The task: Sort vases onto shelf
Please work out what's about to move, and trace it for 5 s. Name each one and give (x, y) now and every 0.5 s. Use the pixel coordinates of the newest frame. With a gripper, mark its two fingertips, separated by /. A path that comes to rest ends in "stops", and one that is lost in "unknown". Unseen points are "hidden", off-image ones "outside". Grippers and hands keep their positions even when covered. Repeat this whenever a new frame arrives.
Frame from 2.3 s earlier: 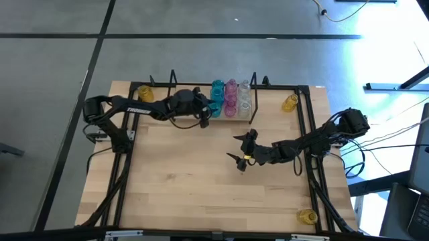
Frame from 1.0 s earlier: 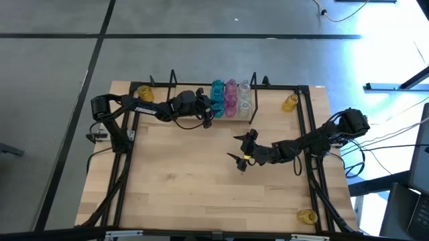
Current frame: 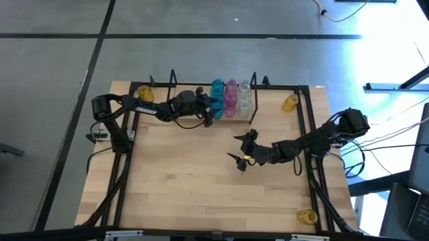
robot's left gripper: (219, 101)/(221, 109) (216, 103)/(218, 111) (196, 117)/(197, 125) (192, 116)/(193, 124) stops
robot's right gripper: (228, 152)/(234, 138) (228, 153)/(234, 138) (227, 154)/(233, 139) (248, 129)/(259, 117) (275, 107)/(290, 103) (284, 100)/(299, 97) (285, 97)/(298, 95) (285, 99)/(297, 97) (284, 103)/(294, 100) (284, 104)/(293, 101) (281, 105)/(291, 102)

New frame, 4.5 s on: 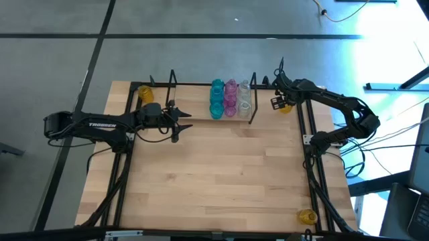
yellow glass vase: (287, 104) (286, 104) hidden hidden (247, 143) (228, 148) (220, 150) stops
robot's right gripper: (283, 104)/(293, 101) (281, 105)/(291, 102) (276, 110)/(284, 106) (269, 129)/(276, 124) (246, 145)/(250, 138) (227, 152)/(230, 143) (220, 152)/(222, 143) (219, 151)/(222, 141) (221, 151)/(224, 137) (223, 150)/(227, 136) (232, 151)/(235, 135)

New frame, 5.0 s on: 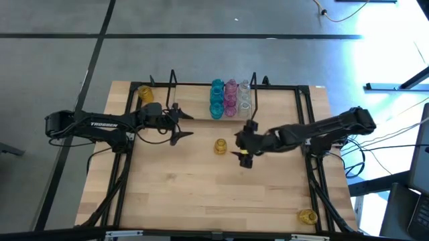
yellow glass vase: (221, 147) (221, 147) (221, 147) (223, 151) (224, 153) (225, 153) (224, 153) (219, 151) (207, 132) (193, 102) (197, 94)
robot's left gripper: (194, 119)/(194, 132) (199, 126)/(198, 140) (216, 138)/(214, 151) (222, 141)/(220, 154) (226, 146)/(223, 159) (227, 145)/(224, 157) (226, 146)/(224, 156) (222, 145)/(220, 154) (208, 130)/(207, 141) (191, 97)/(194, 107) (194, 78)/(198, 87)
robot's right gripper: (231, 151)/(234, 135) (241, 141)/(246, 125) (239, 139)/(243, 122) stops

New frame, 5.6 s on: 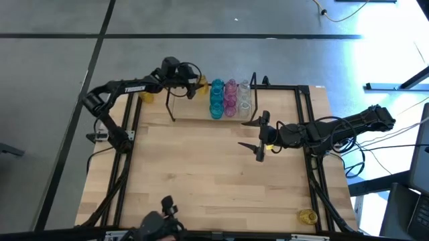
robot's left gripper: (200, 78)/(203, 85) (202, 80)/(206, 87) (202, 80)/(206, 87) (203, 80)/(208, 90) (194, 71)/(200, 82) (166, 72)/(176, 83) (145, 73)/(158, 80) (146, 77)/(156, 83) (142, 84)/(152, 91) (142, 87)/(151, 94) (143, 88)/(152, 96)

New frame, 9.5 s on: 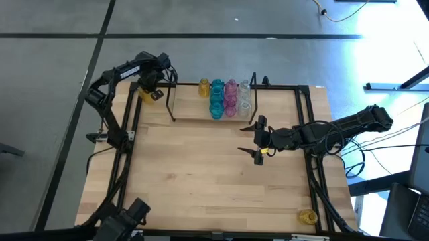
yellow glass vase: (147, 96) (142, 84) (163, 87) (183, 90) (197, 96) (203, 102) stops
robot's left gripper: (144, 92)/(145, 93) (140, 80)/(142, 82) (149, 65)/(150, 66) (174, 77)/(175, 79) (189, 93)/(190, 95) (196, 97)/(196, 99) (199, 97)/(200, 99) (201, 98)/(202, 101) (203, 96)/(203, 99) stops

